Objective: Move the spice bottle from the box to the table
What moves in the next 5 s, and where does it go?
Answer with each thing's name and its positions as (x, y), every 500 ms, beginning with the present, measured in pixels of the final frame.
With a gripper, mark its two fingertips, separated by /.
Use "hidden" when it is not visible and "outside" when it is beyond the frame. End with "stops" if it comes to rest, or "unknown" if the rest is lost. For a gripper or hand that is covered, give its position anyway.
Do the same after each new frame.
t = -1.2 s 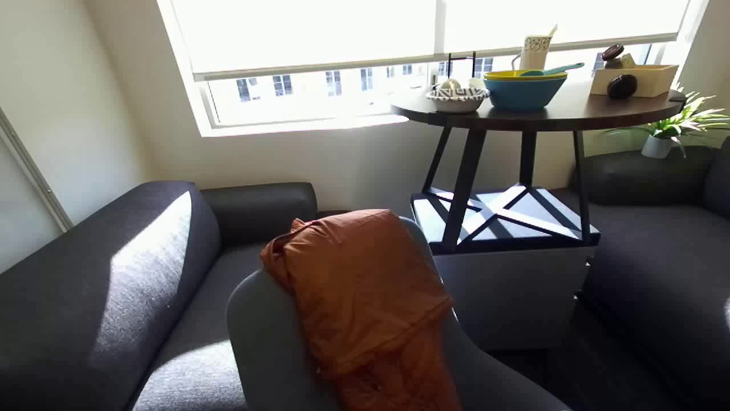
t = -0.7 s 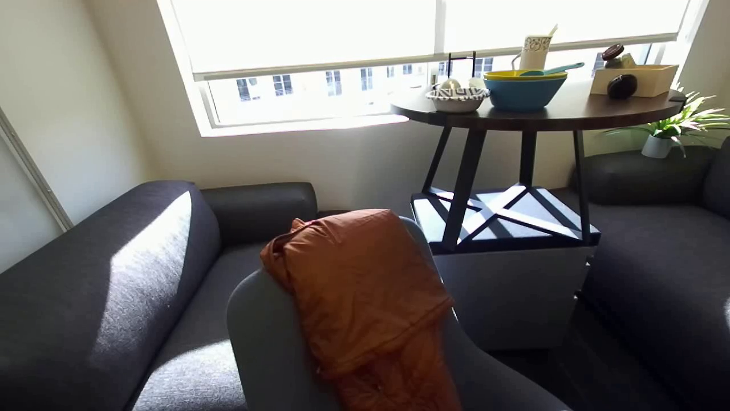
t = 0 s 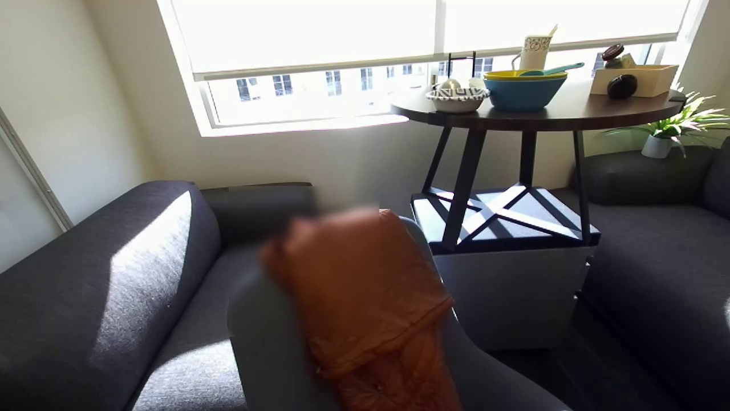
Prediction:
gripper: outside outside outside outside outside outside outside outside outside (654, 14)/(608, 23) (649, 26)/(609, 35)

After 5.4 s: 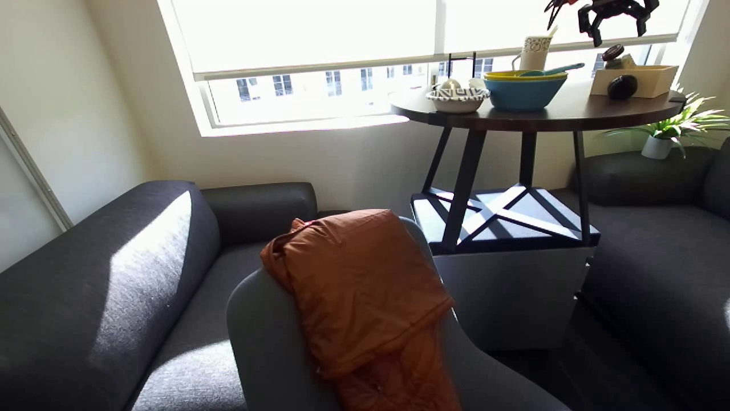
spice bottle with dark lid: (622, 69) (622, 69) (622, 69) (622, 69) (622, 69) (626, 56) (630, 43) (626, 33) (590, 33) (560, 39) (555, 64)
gripper: (641, 33)/(601, 43) (639, 36)/(599, 45) (640, 42)/(601, 50) (633, 55)/(598, 62) (632, 56)/(605, 62) (634, 53)/(616, 57) (639, 47)/(620, 51) (642, 12)/(623, 14) (606, 11)/(589, 11) (577, 30)/(564, 27) (569, 58)/(556, 55)

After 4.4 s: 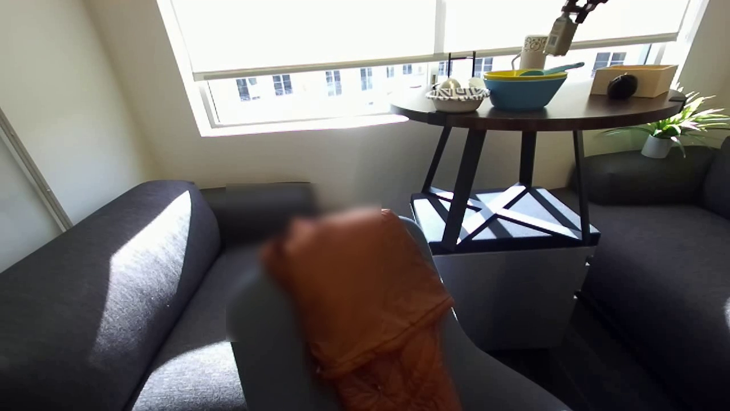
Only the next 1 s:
spice bottle with dark lid: (561, 33) (555, 61) (553, 80)
gripper: (578, 24)/(565, 21) (570, 54)/(558, 52) (570, 66)/(556, 64)

